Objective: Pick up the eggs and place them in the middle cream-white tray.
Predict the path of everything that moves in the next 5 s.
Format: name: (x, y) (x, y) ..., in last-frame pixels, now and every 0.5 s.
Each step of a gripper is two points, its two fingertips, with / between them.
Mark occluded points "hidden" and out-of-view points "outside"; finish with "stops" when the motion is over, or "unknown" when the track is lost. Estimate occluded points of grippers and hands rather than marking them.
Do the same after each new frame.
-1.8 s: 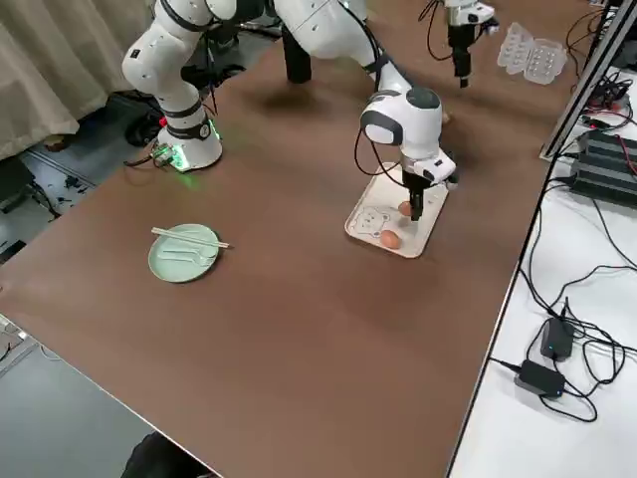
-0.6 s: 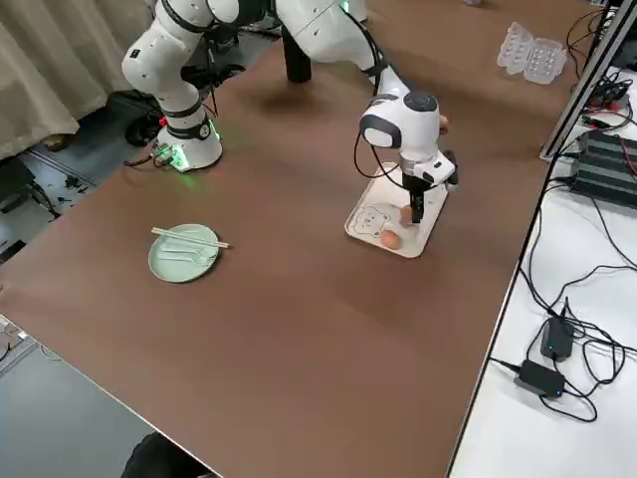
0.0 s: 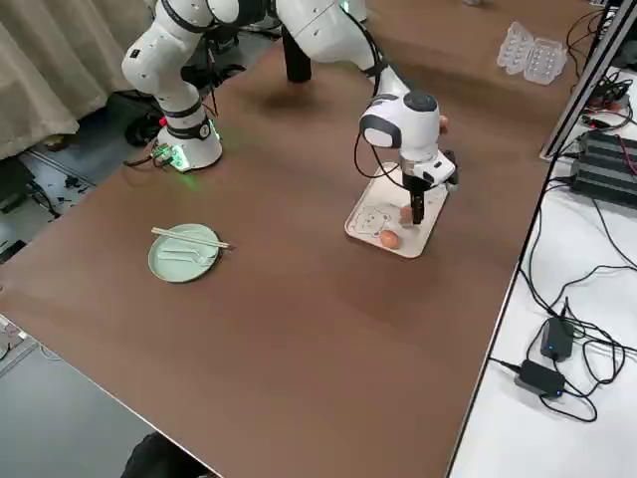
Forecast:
robot's right gripper: (416, 223)/(415, 207) (417, 224)/(415, 203) (417, 224)/(415, 202) (418, 223)/(415, 200) (419, 215)/(415, 192) (424, 205)/(420, 182) (429, 158)/(427, 137) (437, 126)/(439, 106) (441, 126)/(444, 108) (440, 127)/(443, 109) (439, 133)/(442, 115)

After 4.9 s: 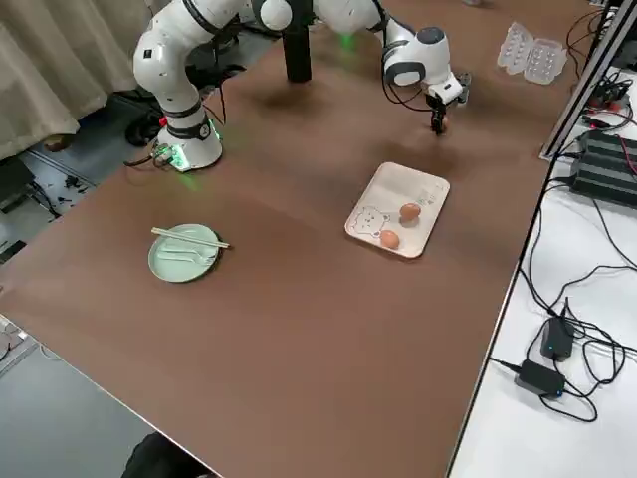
brown egg: (439, 122) (438, 123) (437, 124) (435, 129) (424, 153) (414, 176) (414, 185) (417, 187) stops
robot's right gripper: (439, 133)/(442, 115) (441, 130)/(443, 120) (439, 132)/(441, 122) (437, 136)/(440, 126) (426, 162)/(428, 151) (416, 186)/(417, 175) (417, 195)/(418, 183) stops

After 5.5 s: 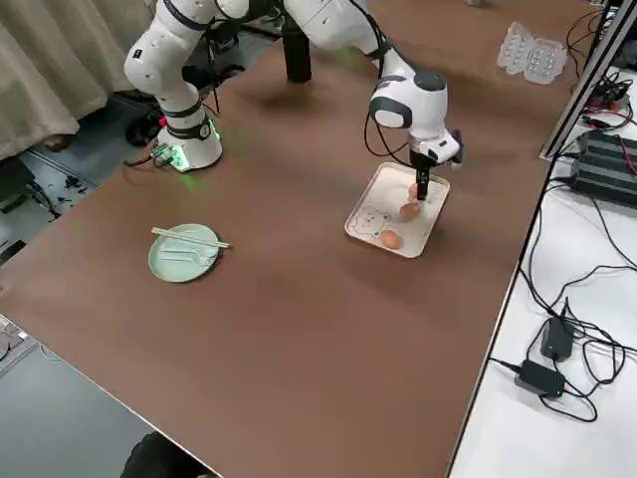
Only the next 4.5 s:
robot's right gripper: (421, 199)/(421, 181) (421, 199)/(421, 178) (420, 199)/(420, 177) (421, 187)/(421, 164) (429, 148)/(431, 122) (428, 112)/(432, 90) (399, 82)/(409, 63) (396, 69)/(410, 48) (386, 81)/(406, 56) (381, 103)/(400, 77)

